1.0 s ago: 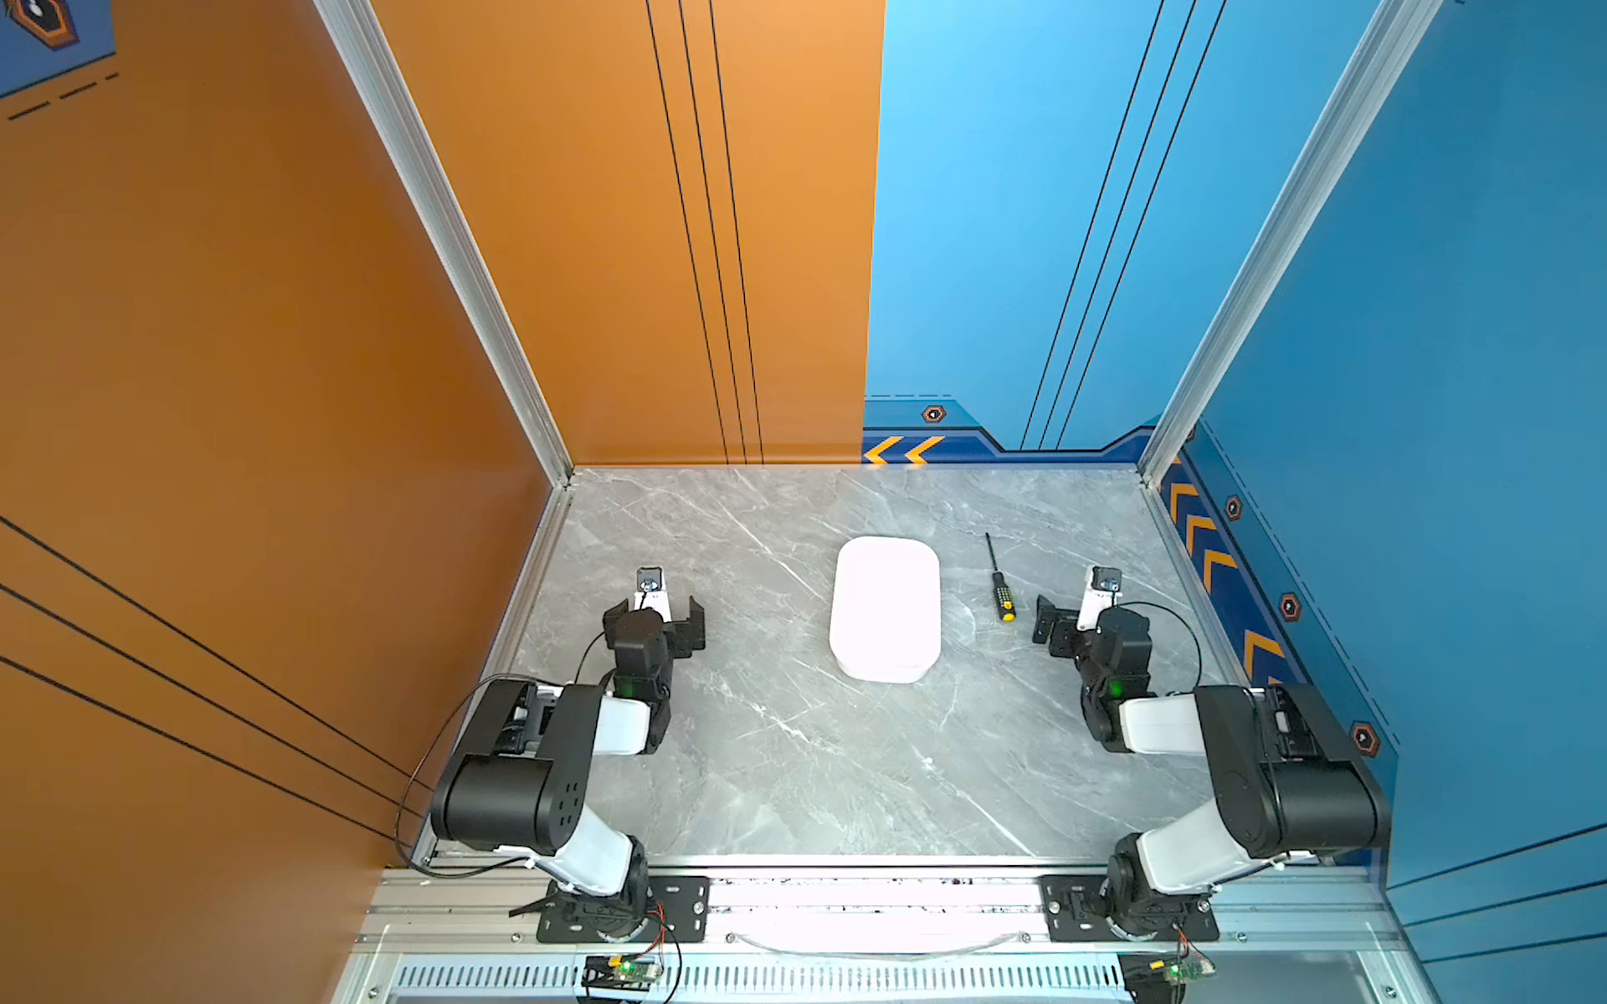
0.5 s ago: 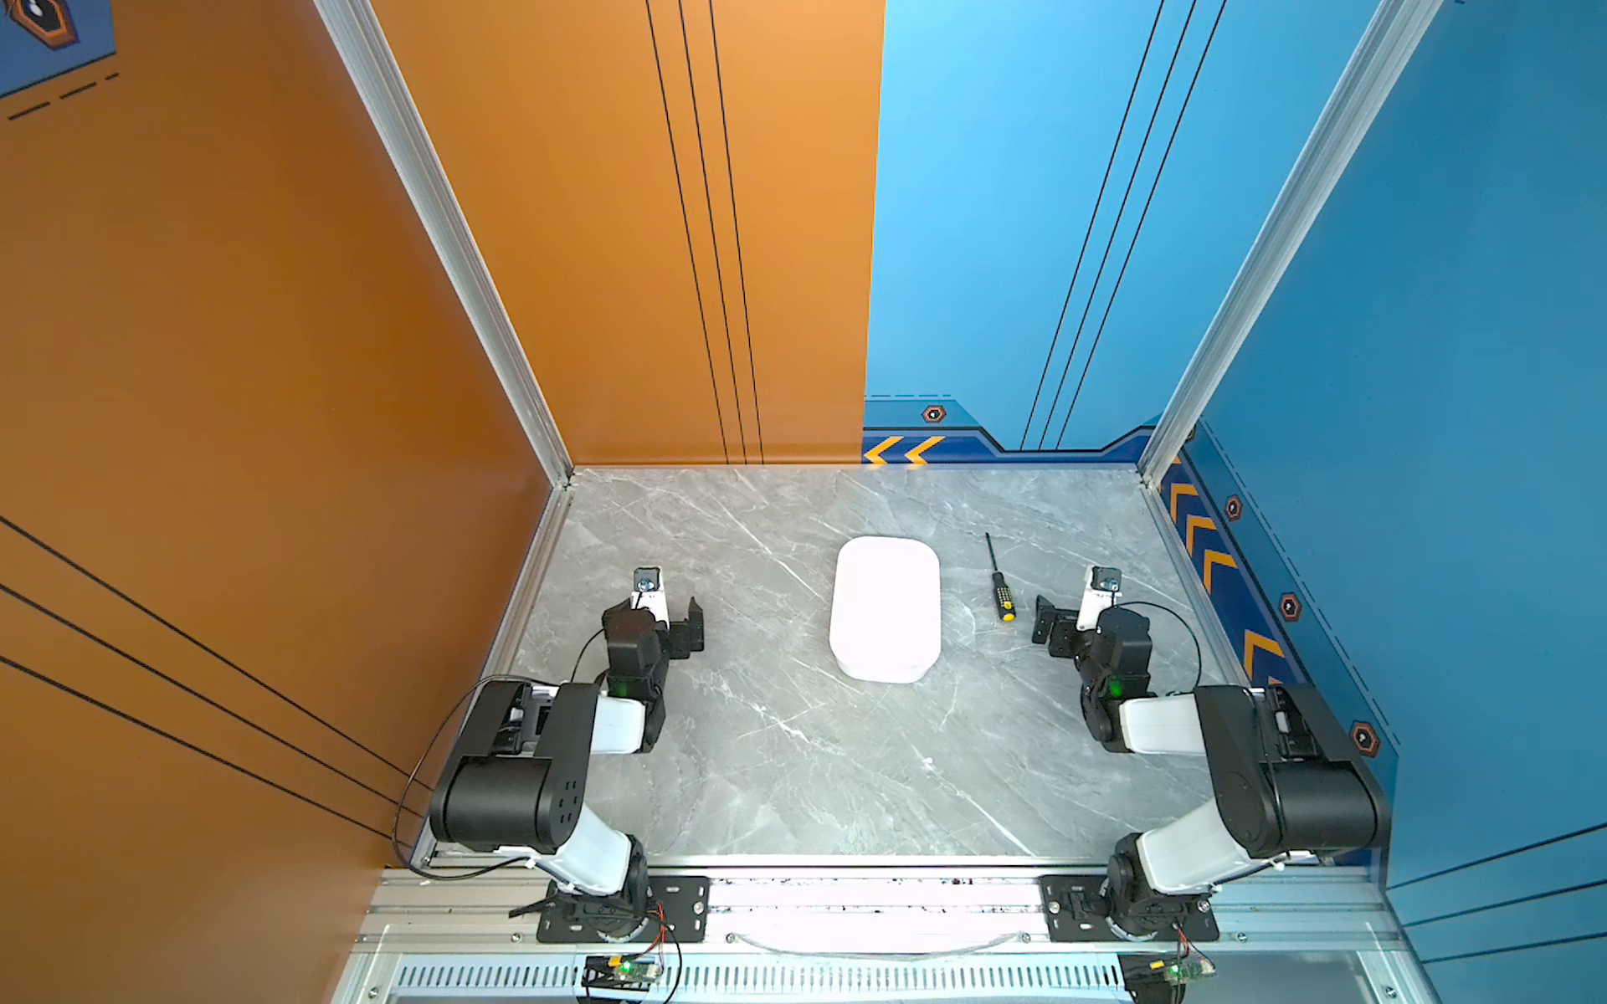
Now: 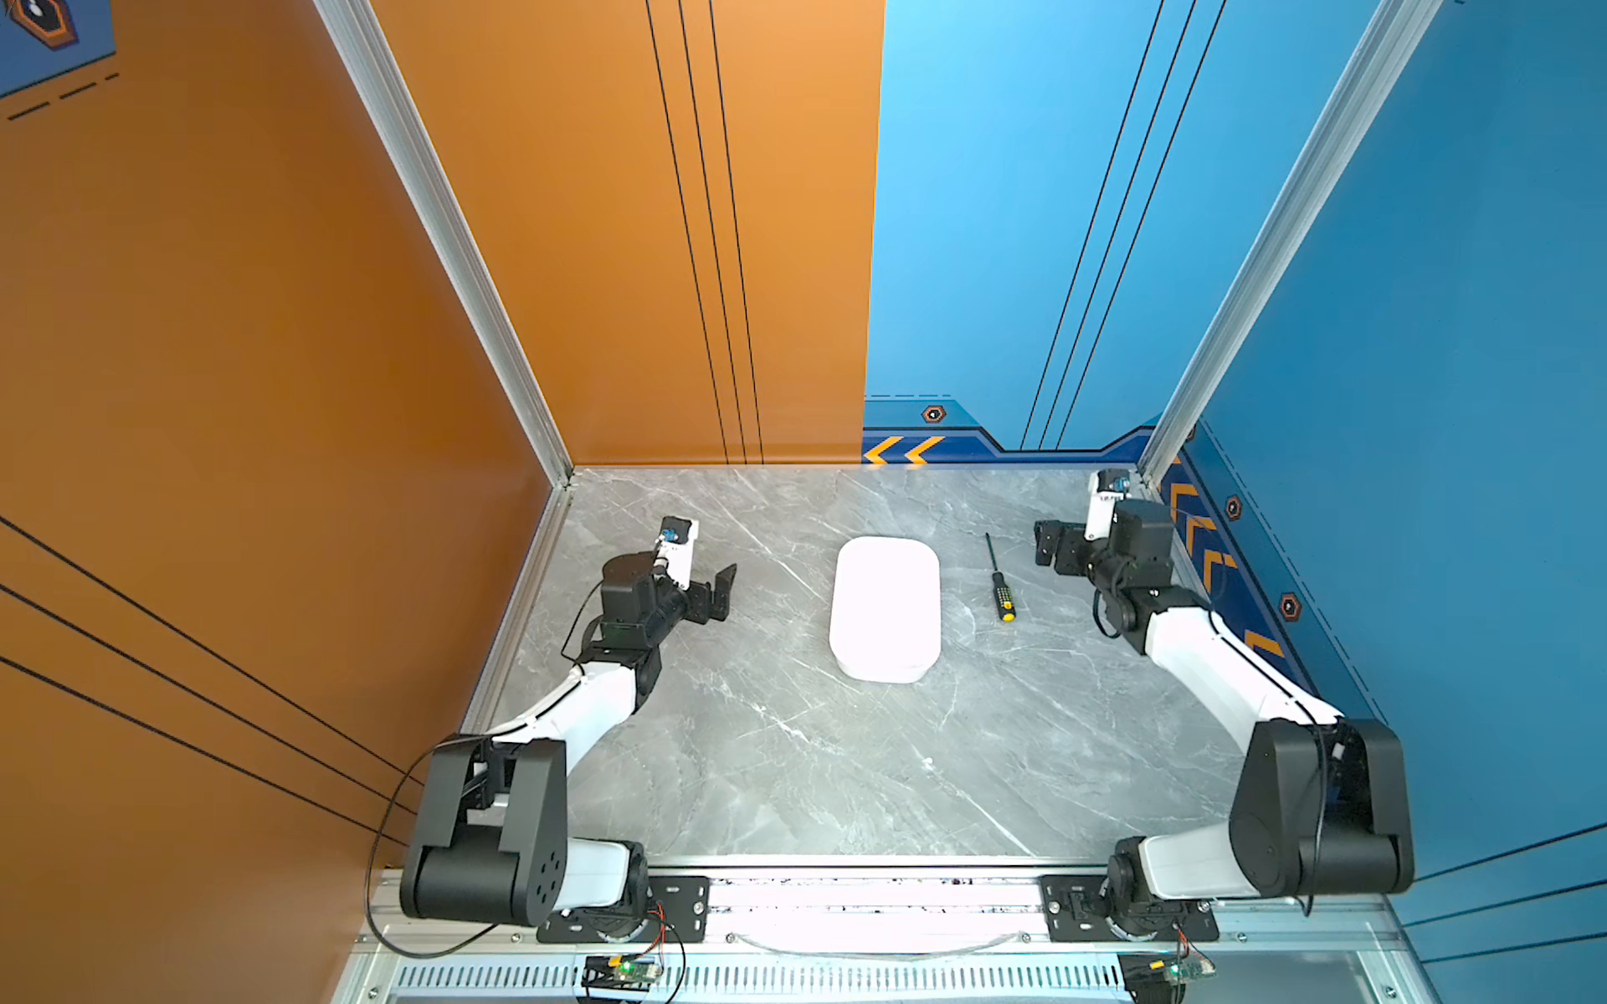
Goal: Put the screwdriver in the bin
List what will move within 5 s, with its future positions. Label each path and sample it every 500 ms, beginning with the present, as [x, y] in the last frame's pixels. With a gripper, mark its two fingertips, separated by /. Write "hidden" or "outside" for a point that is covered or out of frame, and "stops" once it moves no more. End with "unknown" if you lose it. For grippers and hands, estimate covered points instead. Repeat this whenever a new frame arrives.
black and yellow screwdriver: [999, 582] [999, 582] [999, 582] [999, 582] [997, 582] [995, 540] [920, 563] [902, 593] [893, 601] stops
left gripper: [736, 565]/[668, 557] [806, 595]/[746, 575] [819, 607]/[760, 583] [825, 616]/[767, 591] [826, 617]/[768, 592] [814, 622]/[757, 597] [813, 620]/[756, 595] stops
right gripper: [1037, 525]/[1100, 522] [977, 602]/[1029, 600] [979, 609]/[1027, 604] [987, 610]/[1021, 605] [994, 610]/[1017, 605] [990, 575]/[1012, 572] [910, 600]/[935, 598] [890, 623]/[915, 626] [879, 629]/[904, 632] stops

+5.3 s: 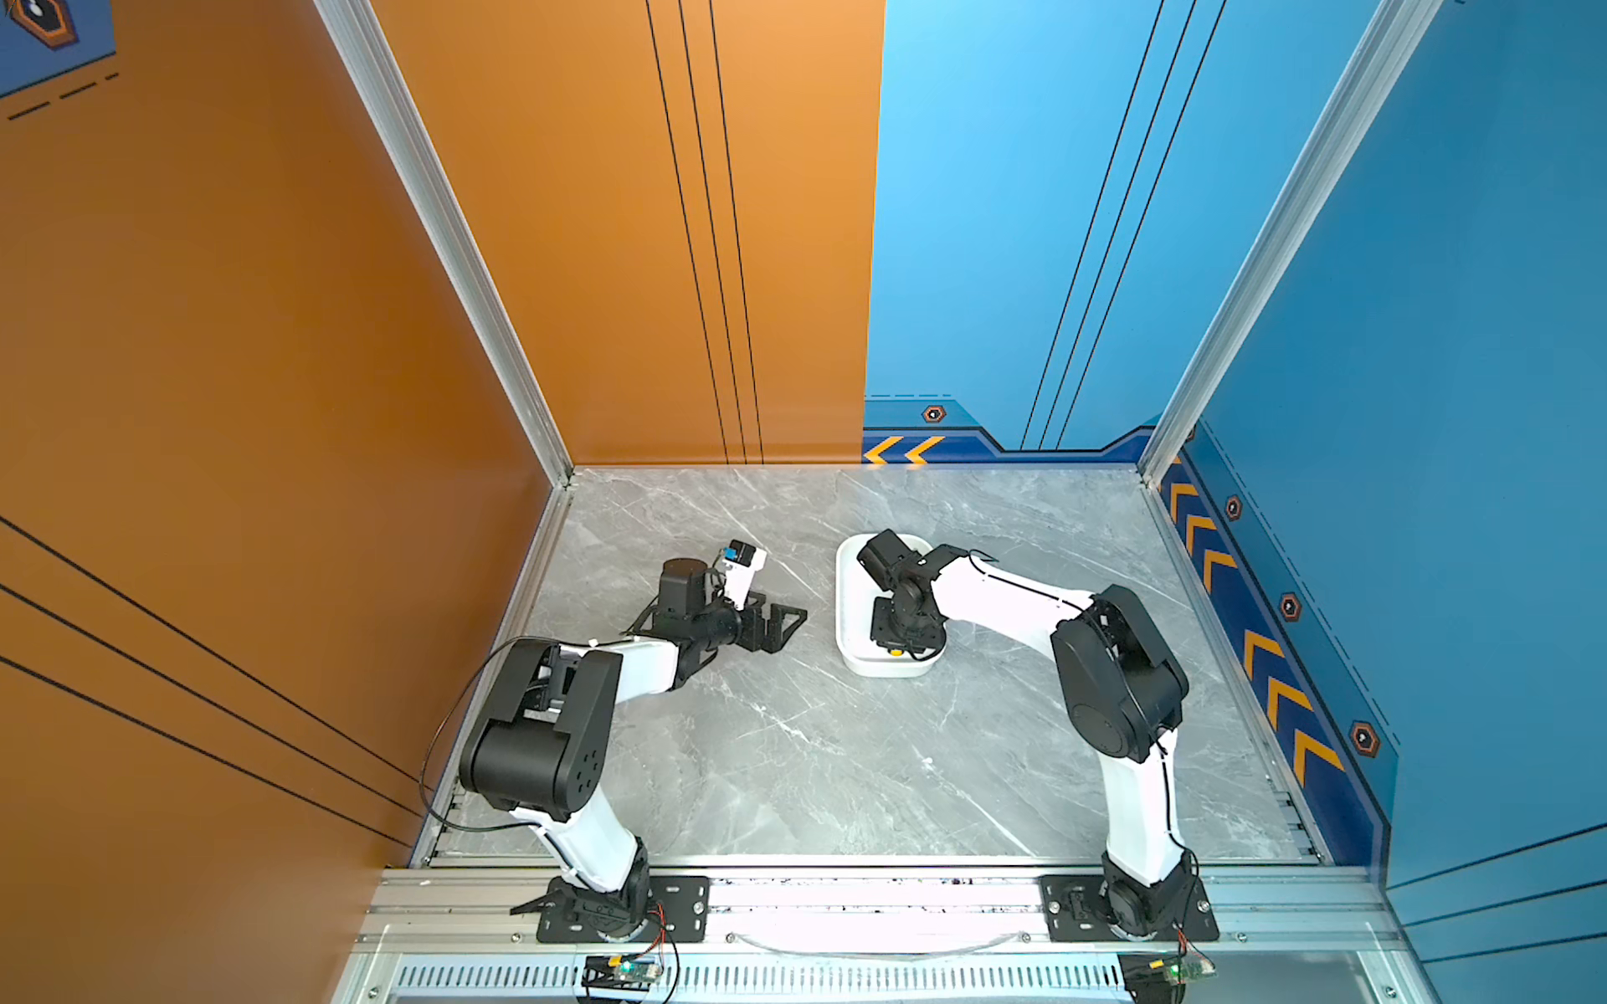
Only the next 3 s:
left gripper: [808, 610]/[751, 590] [808, 610]/[751, 590] [799, 592]/[743, 573] [739, 591]/[675, 583] [702, 596]/[630, 595] stops
right gripper: [881, 643]/[909, 643] [876, 643]/[914, 643] [942, 580]/[999, 580] [1026, 591]/[1091, 594] [1053, 608]/[1119, 612] [1039, 601]/[1107, 602] [1037, 595]/[1105, 597]

